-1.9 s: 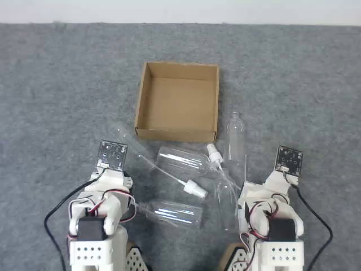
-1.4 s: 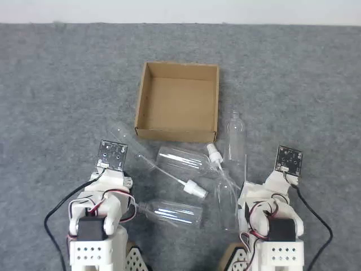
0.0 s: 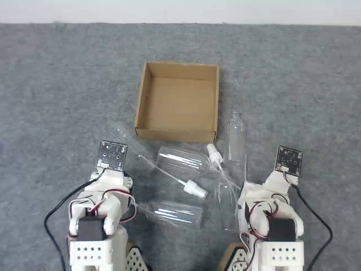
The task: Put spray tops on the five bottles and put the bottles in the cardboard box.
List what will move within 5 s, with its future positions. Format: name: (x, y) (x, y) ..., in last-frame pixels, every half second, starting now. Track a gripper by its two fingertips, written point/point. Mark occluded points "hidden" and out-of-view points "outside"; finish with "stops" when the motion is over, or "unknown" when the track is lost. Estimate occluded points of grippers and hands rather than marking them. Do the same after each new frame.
right gripper: (261, 186)/(267, 187) (261, 186)/(267, 187) (261, 186)/(267, 187) (261, 186)/(267, 187) (260, 186)/(266, 187) (261, 183)/(267, 185) (261, 170)/(267, 170) (260, 156)/(267, 155) (259, 147)/(266, 146) (256, 147)/(263, 145) (251, 142)/(261, 141)

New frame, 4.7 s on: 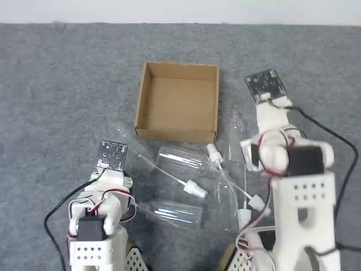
right gripper: (253, 146)/(261, 144) (249, 140)/(261, 139) (245, 133)/(262, 133) (241, 131)/(265, 130) (229, 128)/(256, 127) (226, 132)/(253, 130) (225, 137)/(251, 135) (223, 138)/(250, 136) (222, 135)/(249, 134) (222, 138)/(249, 137) (221, 141)/(247, 139)

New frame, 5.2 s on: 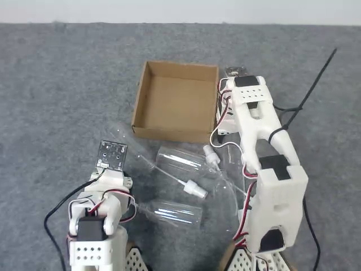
clear plastic bottle: (235, 141) (235, 141) (237, 140) (238, 137) (239, 135) stops
left gripper: (117, 178)/(124, 178) (117, 178)/(124, 178) (117, 178)/(124, 178) (117, 178)/(124, 178) (117, 178)/(124, 178) (117, 178)/(123, 178) (116, 175)/(123, 175) (112, 168)/(120, 169) (107, 165)/(117, 165) (104, 165)/(118, 163) (108, 173)/(131, 168)
right gripper: (221, 142)/(246, 140) (223, 142)/(246, 140) (224, 139)/(248, 138) (226, 139)/(249, 137) stops

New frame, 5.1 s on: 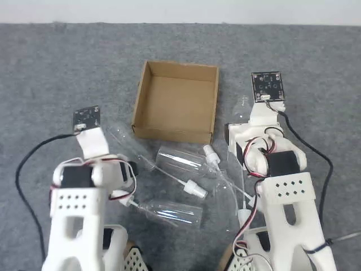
white spray top with tube: (138, 205) (138, 205) (139, 205) (130, 207) (123, 202) (122, 189) (119, 175) (117, 161) (115, 151) (123, 143) (133, 132)
clear plastic bottle: (171, 214) (171, 214) (172, 214) (160, 232) (154, 242) (157, 237) (162, 229) (166, 221) (166, 223) stops
left gripper: (109, 175)/(133, 169) (111, 185)/(134, 178) (115, 197)/(138, 192) (116, 196)/(133, 192) (115, 187)/(127, 185) (111, 172)/(123, 169) (108, 156)/(119, 153) (104, 140)/(116, 136) (101, 131)/(113, 126) (109, 126)/(120, 120) (116, 117)/(126, 108)

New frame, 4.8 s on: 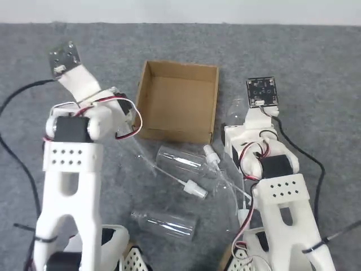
clear plastic bottle: (236, 133) (233, 131) (229, 128) (223, 131) (210, 141) (198, 149) (192, 153) stops
white spray top with tube: (135, 141) (132, 124) (132, 120) (128, 117) (116, 112) (109, 109) (119, 111) (125, 115) (133, 122) (146, 130) (156, 136)
left gripper: (120, 125)/(130, 118) (113, 111)/(122, 101) (111, 108)/(119, 97) (105, 106)/(113, 96) (92, 104)/(98, 93) (83, 102)/(89, 91) (95, 103)/(100, 92) (101, 106)/(107, 94) (109, 112)/(116, 100) (123, 119)/(130, 107) (136, 124)/(143, 113)
right gripper: (223, 135)/(248, 134) (220, 132)/(245, 130) (216, 126)/(240, 123) (209, 130)/(233, 124) (196, 142)/(217, 131) (184, 153)/(203, 136) (179, 157)/(195, 137) (177, 159)/(192, 138) stops

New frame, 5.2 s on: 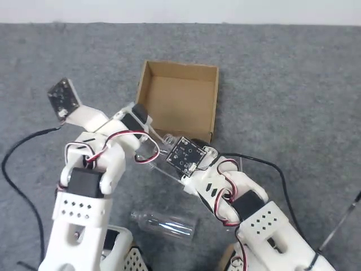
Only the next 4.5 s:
clear plastic bottle: (191, 154) (191, 154) (192, 155) (192, 154) (193, 154) (193, 154) (195, 152) (204, 142) (207, 144) (203, 149)
white spray top with tube: (160, 138) (170, 142) (180, 143) (180, 142) (180, 142) (180, 142) (183, 138) (196, 126) (201, 127) (194, 134)
left gripper: (140, 125)/(147, 115) (151, 130)/(159, 119) (164, 136)/(171, 125) (163, 135)/(173, 123) (156, 130)/(181, 121) (147, 127)/(181, 119) (138, 124)/(171, 117) (132, 117)/(164, 111) (135, 115)/(166, 110) (144, 116)/(176, 118)
right gripper: (177, 160)/(193, 139) (177, 160)/(193, 139) (177, 160)/(194, 139) (177, 160)/(194, 139) (177, 160)/(195, 139) (177, 160)/(195, 139) (178, 156)/(198, 136) (186, 139)/(211, 123) (188, 137)/(216, 120) (181, 142)/(208, 126)

